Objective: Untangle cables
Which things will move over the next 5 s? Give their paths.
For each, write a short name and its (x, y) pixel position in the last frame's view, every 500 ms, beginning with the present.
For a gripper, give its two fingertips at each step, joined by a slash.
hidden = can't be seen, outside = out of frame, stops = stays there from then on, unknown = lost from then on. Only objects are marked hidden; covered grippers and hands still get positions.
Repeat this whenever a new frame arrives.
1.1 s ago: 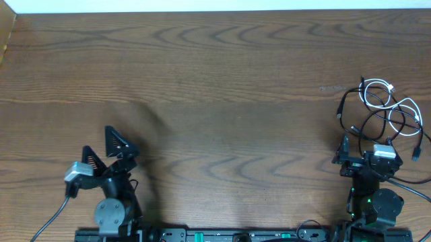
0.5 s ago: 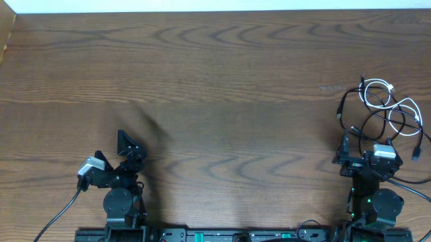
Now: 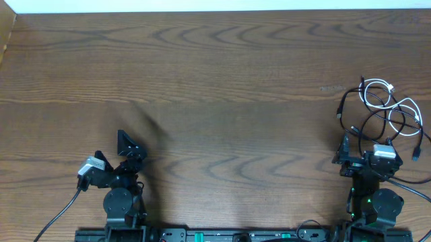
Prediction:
robot's left gripper: (100, 151)/(120, 132) (103, 149)/(124, 131) (117, 140)/(141, 129) (125, 138)/(158, 134) stops

